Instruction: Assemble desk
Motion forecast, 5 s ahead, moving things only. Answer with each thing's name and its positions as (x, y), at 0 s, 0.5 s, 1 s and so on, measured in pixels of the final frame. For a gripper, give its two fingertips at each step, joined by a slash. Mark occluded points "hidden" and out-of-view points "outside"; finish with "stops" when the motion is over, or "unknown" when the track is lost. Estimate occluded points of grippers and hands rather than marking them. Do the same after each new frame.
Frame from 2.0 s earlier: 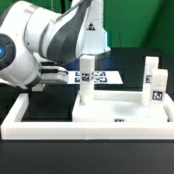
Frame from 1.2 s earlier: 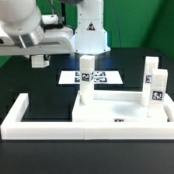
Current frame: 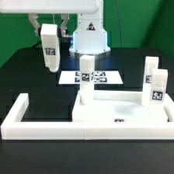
white desk leg: (51, 48) (71, 53) (76, 57) (74, 61) (77, 69) (82, 75) (82, 82) (82, 86) (82, 89) stops
gripper: (43, 35)/(56, 35) (64, 38)/(79, 37) (68, 41)/(82, 41) (70, 45)/(84, 44) (71, 53)/(85, 53) (76, 59)/(89, 59) (75, 67)/(89, 68) (77, 71)/(91, 72) (76, 74)/(90, 75) (70, 74)/(96, 76) (68, 74)/(98, 76)

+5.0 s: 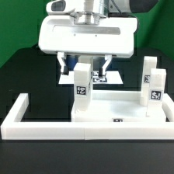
white desk leg: (82, 89) (82, 89) (83, 89) (84, 90) (84, 90) (84, 90) (90, 91) (95, 92) stops
white desk top with three legs: (119, 107) (119, 107) (120, 108) (121, 108) (122, 108) (124, 109) (126, 110) stops
gripper: (68, 74)/(98, 76) (67, 74)/(97, 75) (74, 72)/(104, 71) (69, 80)/(99, 81) (78, 80)/(91, 82) (81, 80)/(89, 84) (91, 81)/(91, 85) (100, 82)/(98, 87) (92, 79)/(105, 89) (80, 79)/(108, 84) (87, 81)/(99, 84)

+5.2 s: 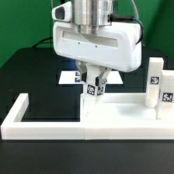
white desk leg: (95, 90) (95, 91) (95, 92) (95, 92) (95, 92) (95, 92) (93, 92) stops
gripper: (87, 81)/(98, 84) (88, 81)/(92, 85) (92, 82)/(88, 85) (92, 80)/(101, 89) (84, 80)/(106, 87) (82, 78)/(110, 82) (89, 79)/(100, 82) (91, 79)/(92, 83) (93, 78)/(91, 85) (94, 81)/(111, 86) (85, 79)/(112, 82)

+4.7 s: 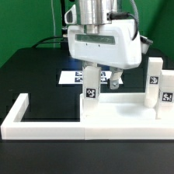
gripper: (92, 81)/(112, 86) (85, 79)/(112, 82) (89, 80)/(101, 82) (97, 80)/(100, 83) (103, 81)/(99, 85) (87, 80)/(98, 85) (81, 80)/(107, 83) (86, 82)/(110, 84) (89, 82)/(97, 85) (95, 81)/(95, 85) (96, 82)/(93, 88)

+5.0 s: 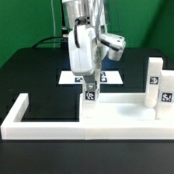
gripper: (96, 82)/(93, 88) (91, 81)/(104, 88) (79, 81)/(105, 84) (86, 82)/(97, 84) (90, 82)/(96, 85) (94, 83)/(91, 87) (89, 81)/(103, 88) (78, 82)/(104, 85) (75, 82)/(100, 83) (83, 82)/(92, 85) (88, 81)/(88, 86)

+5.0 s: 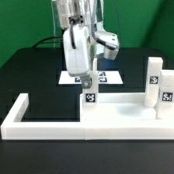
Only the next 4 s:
gripper: (88, 81)/(88, 86) (90, 80)/(89, 88) (84, 80)/(100, 88) (77, 82)/(106, 85) (84, 82)/(95, 84) (86, 81)/(89, 85) (88, 80)/(83, 85) (90, 78)/(80, 87) (111, 47)/(102, 53)

